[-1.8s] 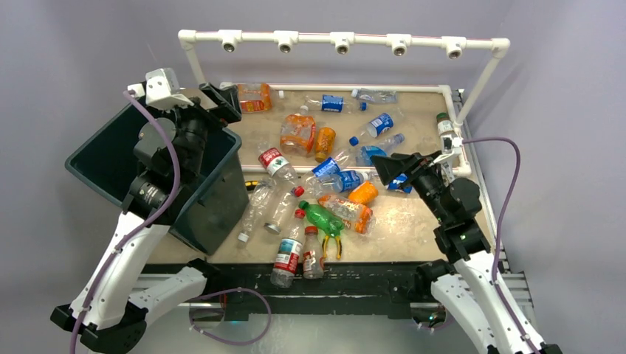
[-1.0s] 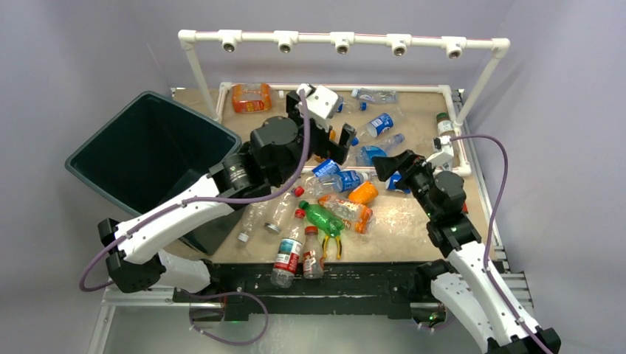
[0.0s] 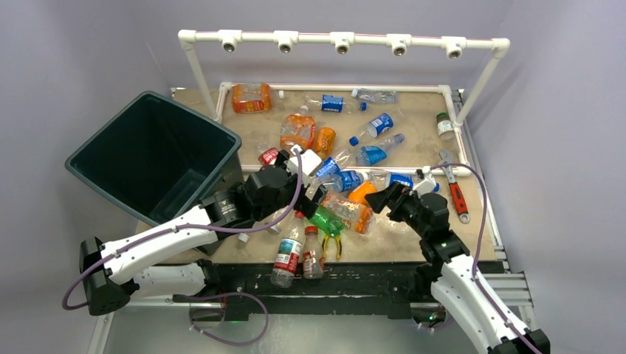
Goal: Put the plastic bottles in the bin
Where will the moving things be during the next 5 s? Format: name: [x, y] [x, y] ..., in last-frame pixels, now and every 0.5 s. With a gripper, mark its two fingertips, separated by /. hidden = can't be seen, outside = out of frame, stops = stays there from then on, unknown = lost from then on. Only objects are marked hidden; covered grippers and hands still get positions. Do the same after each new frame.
large crushed orange-label bottle: [346, 212] [346, 212] [346, 211] [349, 191] [356, 170] [364, 177] [366, 179] [367, 178] [360, 171] [311, 131] hidden
robot's left gripper: [300, 173]/[325, 196] [306, 175]/[328, 200] [305, 175]/[328, 199] [303, 173]/[327, 197] [282, 144]/[310, 163] [318, 141]/[332, 156] [336, 144]/[344, 160] [343, 141]/[350, 154] [344, 147]/[349, 155] [282, 89]/[291, 94] [173, 53]/[189, 48]
robot's right gripper: [366, 195]/[386, 201] [360, 205]/[377, 209] [352, 220]/[366, 222] [358, 211]/[365, 211] [373, 189]/[379, 182] [375, 200]/[379, 188] [378, 202]/[381, 189] [377, 202]/[380, 189] [378, 200]/[381, 188] [376, 198]/[388, 171] [373, 197]/[390, 180]

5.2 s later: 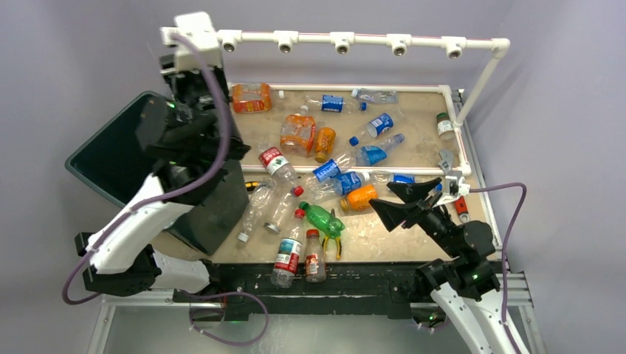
large crushed orange-label bottle: hidden [166, 101] [204, 163] [168, 213] hidden hidden [167, 214] stops
robot's left gripper: [182, 66]/[198, 63] [139, 86]/[155, 81] [168, 89]/[202, 86] [197, 71]/[240, 70] [311, 122]/[342, 143] [314, 163]/[338, 187] [317, 163]/[342, 187] [319, 165]/[343, 190] [322, 169]/[346, 195] [318, 169]/[342, 196] [334, 182]/[349, 218]
robot's right gripper: [371, 198]/[388, 182] [368, 198]/[383, 184] [367, 197]/[382, 184] [363, 189]/[380, 183] [371, 187]/[391, 193] [369, 193]/[389, 203] [364, 195]/[382, 209] [361, 191]/[374, 204] [362, 192]/[369, 199] [367, 187]/[374, 187] [367, 192]/[372, 185]

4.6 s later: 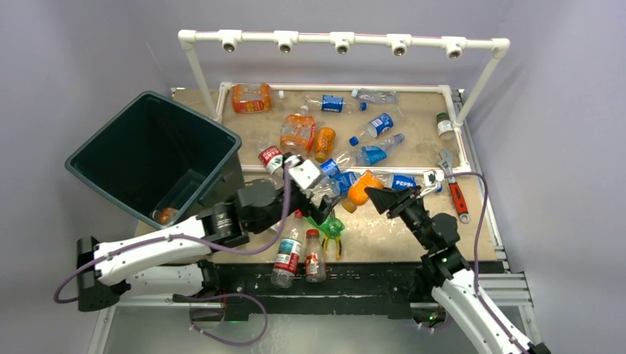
small orange juice bottle: [362, 190] [363, 193] [365, 197] [365, 198] [364, 198] [366, 197] [374, 190] [312, 168] [206, 135] [145, 106] [154, 81]
robot's left gripper: [317, 169]/[341, 197] [339, 186]/[352, 222] [342, 194]/[352, 231] [349, 202]/[357, 231] [351, 203]/[358, 229] [354, 208]/[358, 224] [358, 211]/[361, 225] [337, 129]/[349, 143] [191, 116]/[210, 113] [163, 136]/[182, 130] [184, 123]/[204, 119]
robot's right gripper: [367, 187]/[374, 187] [368, 193]/[373, 184] [371, 199]/[375, 187] [372, 203]/[373, 190] [371, 204]/[372, 191] [371, 204]/[373, 190] [374, 204]/[383, 179] [412, 211]/[430, 181] [396, 197]/[414, 181] [387, 196]/[403, 185] [387, 196]/[403, 186]

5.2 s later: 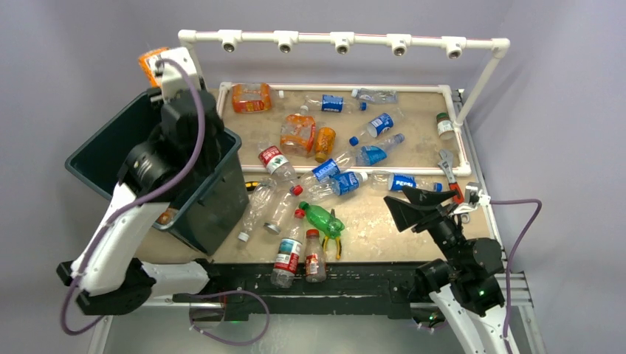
small orange juice bottle: [158, 69] [151, 66] [140, 81] [149, 109] [178, 187] [173, 200] stops
robot's left gripper: [173, 102]/[191, 98] [171, 96]/[189, 91] [154, 111]/[170, 105] [158, 133]/[181, 124] [164, 111]/[203, 97] [312, 123]/[346, 142] [300, 165]/[324, 190] [293, 164]/[319, 188] stops
robot's right gripper: [386, 195]/[402, 185] [385, 195]/[402, 186] [384, 195]/[400, 186] [384, 196]/[400, 187] [383, 193]/[400, 185] [372, 184]/[393, 189] [388, 184]/[403, 203] [401, 182]/[408, 205] [412, 171]/[414, 193] [411, 172]/[412, 187] [414, 169]/[417, 179]

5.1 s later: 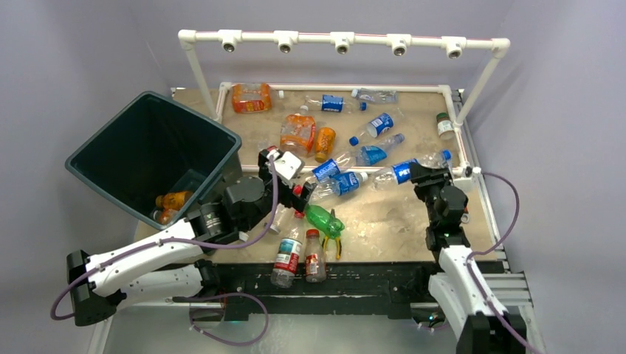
clear Pepsi bottle with blue cap: [412, 170] [368, 174] [361, 192] [358, 199] [358, 199] [352, 188] [302, 136] hidden hidden hidden hidden
robot's left gripper: [289, 163]/[315, 183] [285, 154]/[314, 174] [347, 137]/[367, 169] [367, 149]/[385, 171] [372, 156]/[383, 169] [372, 157]/[379, 165] [314, 94]/[325, 101] [207, 56]/[224, 55] [188, 69]/[204, 67] [186, 72]/[201, 71] [179, 72]/[220, 71]
robot's right gripper: [410, 163]/[415, 171] [366, 176]/[375, 168] [355, 202]/[360, 189] [357, 202]/[363, 189] [357, 202]/[363, 189] [355, 210]/[365, 184] [374, 211]/[387, 181] [368, 205]/[383, 182] [364, 205]/[379, 186] stops

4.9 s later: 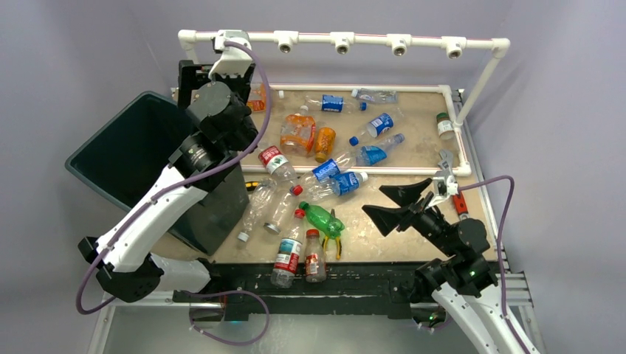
crushed bottle with light blue label: [377, 152] [377, 152] [377, 152] [377, 152] [377, 152] [377, 152] [377, 152] [377, 152] [381, 146] [371, 154] [355, 185]
robot's left gripper: [180, 74]/[219, 74] [279, 70]/[319, 85] [340, 153]/[361, 176] [317, 172]/[338, 189] [327, 182]/[346, 203] [325, 181]/[344, 205] [324, 180]/[343, 203] [325, 181]/[344, 205] [326, 183]/[345, 207] [324, 181]/[344, 205] [328, 175]/[348, 200]
robot's right gripper: [364, 205]/[379, 187] [359, 192]/[378, 189] [369, 190]/[390, 196] [373, 187]/[394, 196] [399, 156]/[421, 174] [401, 144]/[422, 160] [387, 146]/[406, 158] [385, 148]/[397, 156] [388, 143]/[390, 145] [394, 139]/[395, 140] [362, 186]/[363, 186]

